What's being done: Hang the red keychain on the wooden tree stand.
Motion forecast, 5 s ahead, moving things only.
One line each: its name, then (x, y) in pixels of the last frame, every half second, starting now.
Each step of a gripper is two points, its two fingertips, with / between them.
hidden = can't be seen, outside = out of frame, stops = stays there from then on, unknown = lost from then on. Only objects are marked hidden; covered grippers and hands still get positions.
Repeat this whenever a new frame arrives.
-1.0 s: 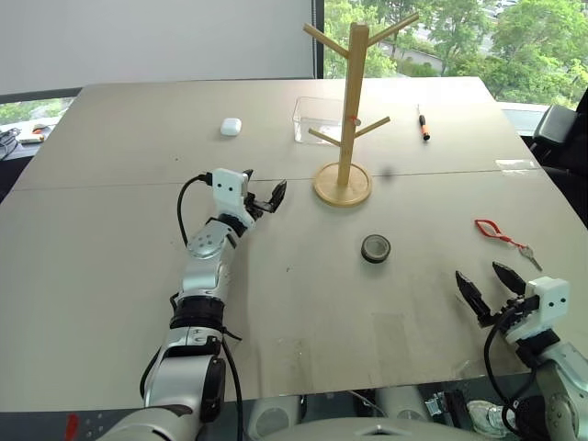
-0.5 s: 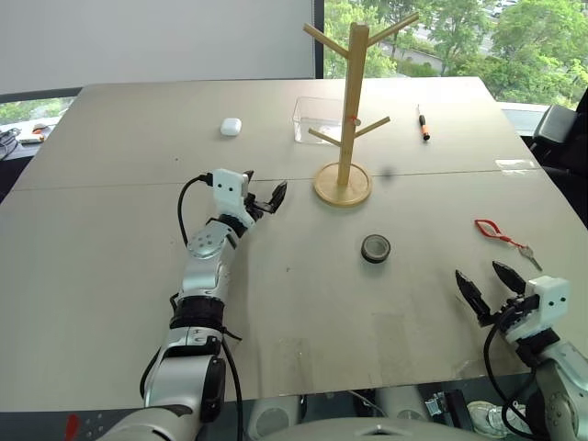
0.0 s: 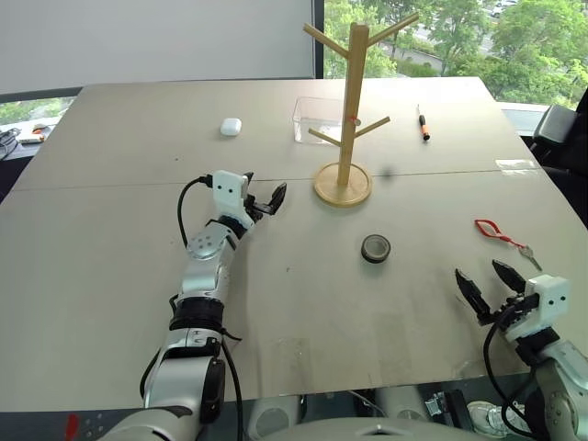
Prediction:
round black jar: (375, 248) (374, 248) (372, 248) (375, 248) (375, 248) (374, 248) (372, 246) (413, 161) (505, 166) (500, 182) (500, 182)
left gripper: (254, 172)/(286, 183) (261, 173)/(293, 188) (281, 183)/(309, 208) (302, 251)/(322, 295) (300, 271)/(322, 318) (300, 266)/(326, 310) (299, 266)/(325, 311) (294, 262)/(322, 304) (292, 251)/(322, 289) (292, 248)/(322, 287) (310, 247)/(336, 290)
right gripper: (456, 268)/(492, 260) (454, 265)/(490, 255) (450, 256)/(486, 245) (401, 249)/(423, 221) (372, 251)/(387, 217) (362, 255)/(377, 229) (358, 249)/(369, 237) (403, 163)/(411, 153) (500, 169)/(510, 162) (497, 185)/(505, 173) (491, 205)/(503, 182)

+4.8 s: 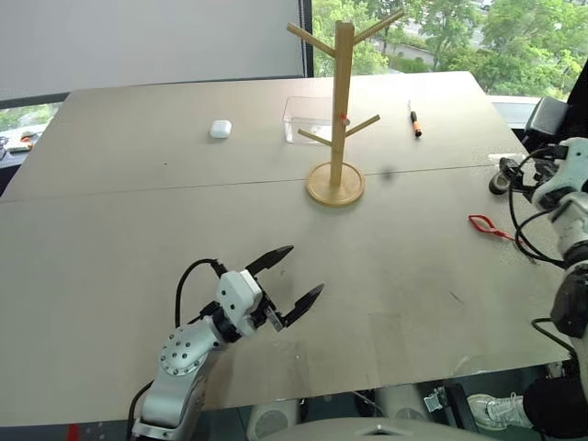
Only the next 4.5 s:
red keychain with key: (497, 235) (497, 235) (497, 235) (480, 216) (463, 198) (432, 167) (377, 130) (354, 129) (348, 136) (339, 141)
left gripper: (294, 245)/(324, 284) (334, 250)/(354, 299) (342, 269)/(353, 317) (337, 253)/(351, 298) (331, 236)/(350, 279) (327, 199)/(353, 239) (319, 146)/(356, 176) (313, 145)/(349, 170) (310, 143)/(348, 170) (286, 140)/(328, 160)
right gripper: (497, 181)/(504, 161) (482, 241)/(500, 215) (478, 252)/(492, 225) (467, 228)/(478, 209) (456, 205)/(464, 193) (429, 170)/(434, 163) (374, 133)/(379, 124) (354, 134)/(359, 125) (346, 135)/(354, 118) (366, 145)/(391, 116)

